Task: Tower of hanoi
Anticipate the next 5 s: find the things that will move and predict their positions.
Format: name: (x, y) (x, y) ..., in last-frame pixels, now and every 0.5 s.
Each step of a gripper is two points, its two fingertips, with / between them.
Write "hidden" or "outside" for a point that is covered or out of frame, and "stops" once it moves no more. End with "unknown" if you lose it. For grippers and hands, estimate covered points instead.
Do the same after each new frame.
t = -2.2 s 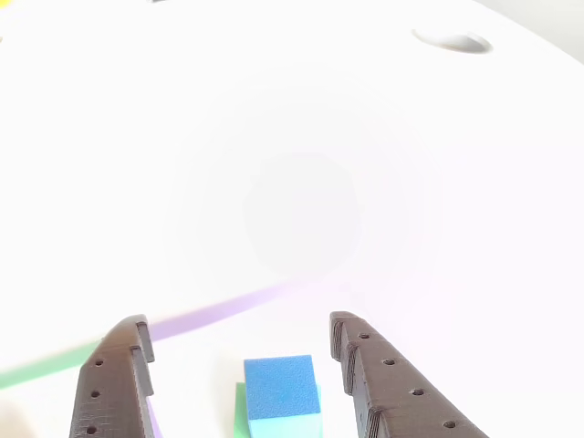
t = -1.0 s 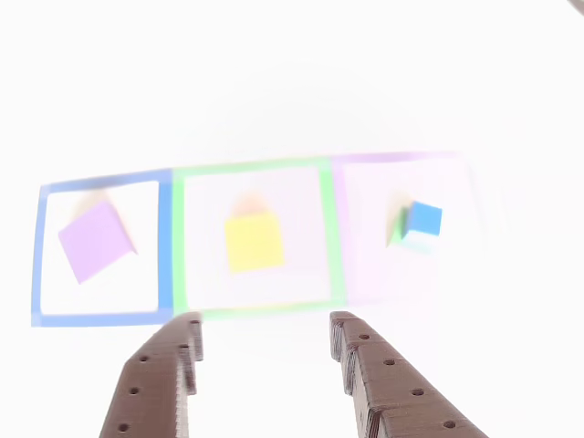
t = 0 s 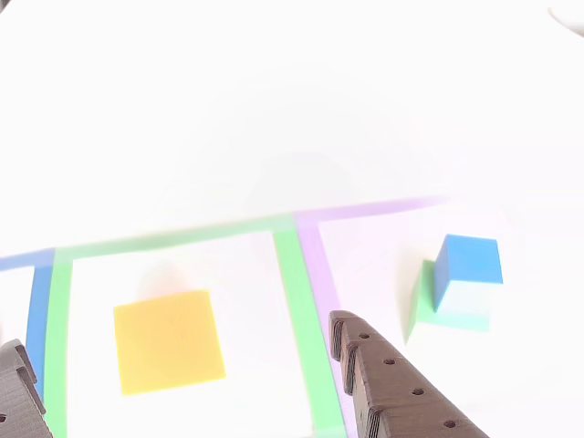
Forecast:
orange cube: (170, 346) (174, 359) (181, 366) (197, 350) (213, 333) (231, 324) (245, 321) (249, 320) stops
small blue cube: (467, 275) (511, 283) (548, 286) (562, 269) (576, 253) hidden hidden (577, 391) (525, 352) (495, 319) (527, 328)
green cube: (449, 304) (487, 319) (522, 327) (540, 309) (558, 291) (570, 283) (574, 283) (564, 358) (508, 364) (480, 325) (535, 364)
robot gripper: (16, 340)/(336, 312) (15, 340)/(336, 312) (18, 340)/(336, 312) (34, 335)/(335, 312) (50, 331)/(335, 312) (110, 321)/(335, 312) (152, 314)/(336, 312) stops

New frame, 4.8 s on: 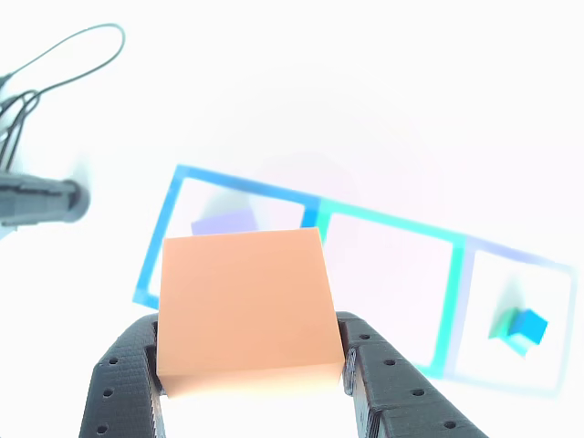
orange cube: (249, 319) (249, 319) (249, 320) (249, 321) (249, 321) (249, 321) (248, 321) (238, 368) (196, 392) (127, 320) (59, 307)
small blue cube: (527, 328) hidden hidden hidden hidden hidden hidden hidden hidden (491, 341) (355, 239)
green cube: (512, 333) (569, 410) hidden hidden hidden hidden hidden hidden hidden (476, 349) (350, 246)
robot gripper: (156, 316)/(337, 314) (156, 315)/(337, 313) (156, 315)/(337, 312) (156, 315)/(337, 312) (156, 315)/(337, 312) (156, 315)/(337, 312) (155, 315)/(337, 312) (104, 321)/(336, 312) (158, 320)/(335, 313) (265, 316)/(335, 313) (275, 317)/(335, 314)

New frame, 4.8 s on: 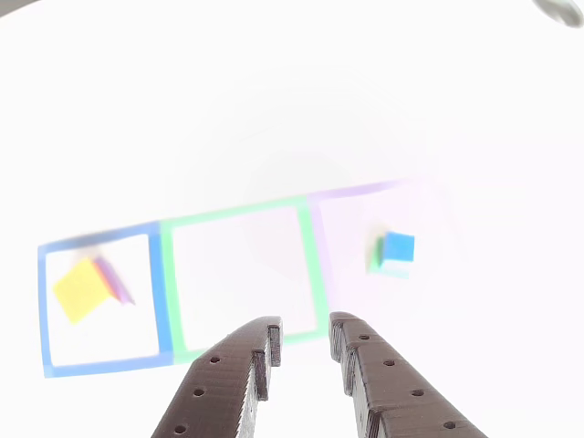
orange cube: (86, 290) (32, 324) hidden hidden hidden hidden hidden hidden hidden (31, 334) (119, 254)
small blue cube: (398, 251) (290, 231) (195, 259) (184, 302) (187, 329) (213, 333) (239, 338) (277, 336) (286, 335) stops
green cube: (390, 259) (289, 239) (200, 273) (190, 322) (193, 355) (216, 364) (240, 372) (269, 373) (295, 398) (349, 307) (434, 257)
robot gripper: (276, 318)/(335, 314) (251, 316)/(336, 314) (149, 316)/(336, 313) (111, 320)/(336, 312) (100, 321)/(336, 312) (132, 317)/(336, 313) (164, 314)/(336, 313) (220, 313)/(336, 313) (233, 314)/(336, 313) stops

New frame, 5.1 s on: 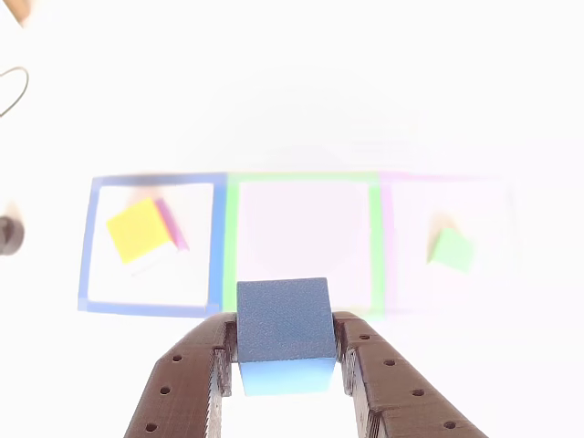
orange cube: (141, 235) (53, 283) (7, 288) hidden hidden hidden hidden (6, 276) hidden hidden hidden
small blue cube: (286, 336) (286, 335) (286, 335) (286, 335) (286, 335) (241, 396) (196, 380) (153, 247) (118, 254) (38, 355) hidden
green cube: (453, 251) (487, 295) (563, 317) (576, 296) (581, 315) (544, 359) (465, 328) (322, 186) (278, 175) (221, 249) (199, 305)
robot gripper: (233, 314)/(336, 313) (233, 314)/(336, 313) (233, 313)/(336, 312) (233, 312)/(336, 312) (232, 312)/(336, 312) (155, 317)/(336, 312) (158, 319)/(336, 313) (281, 318)/(336, 314) (200, 316)/(336, 314) (101, 322)/(336, 313) (72, 326)/(336, 313)

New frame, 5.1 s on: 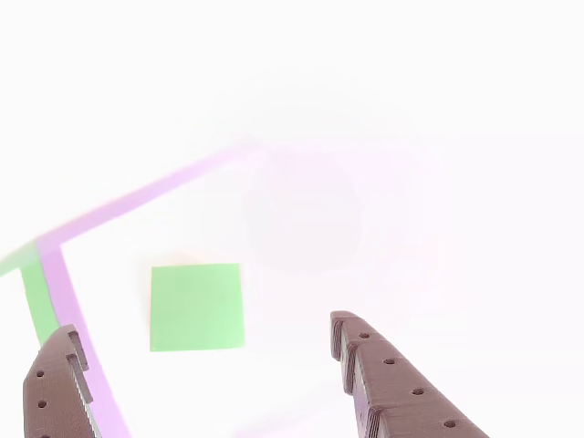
orange cube: hidden hidden hidden hidden hidden hidden (56, 266) (128, 243) (233, 239) (297, 286) (297, 393)
small blue cube: hidden hidden hidden hidden hidden (67, 436) (163, 331) (302, 270) (406, 311) (464, 366) hidden
green cube: (197, 310) (188, 314) (215, 324) (244, 334) (266, 342) stops
robot gripper: (70, 326)/(336, 313) (70, 326)/(336, 312) (114, 321)/(336, 312) (160, 316)/(336, 312) (194, 312)/(337, 312) stops

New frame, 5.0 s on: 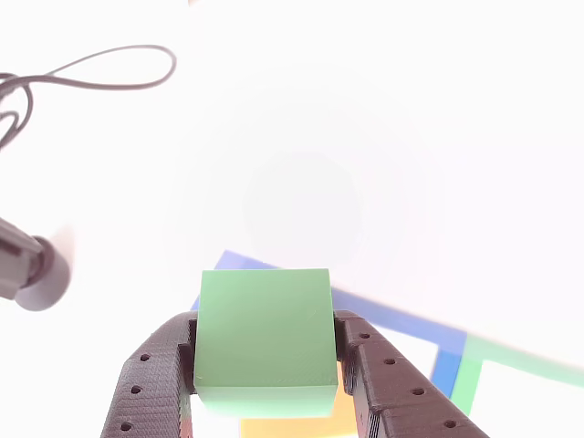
orange cube: (297, 400) (294, 422) (274, 391) (272, 379) (246, 352) (202, 315) (158, 278) hidden hidden hidden hidden
small blue cube: hidden hidden hidden hidden hidden hidden (310, 277) (280, 298) (242, 324) (222, 344) (237, 354)
green cube: (266, 342) (266, 342) (266, 342) (264, 329) (236, 311) (191, 289) (147, 267) hidden hidden hidden hidden
robot gripper: (194, 313)/(337, 312) (194, 313)/(337, 312) (194, 313)/(337, 312) (156, 315)/(337, 312) (172, 316)/(336, 313) (224, 317)/(336, 314) (276, 318)/(335, 315) (222, 320)/(335, 314) (141, 321)/(336, 313) (87, 322)/(336, 312) (88, 322)/(335, 312)

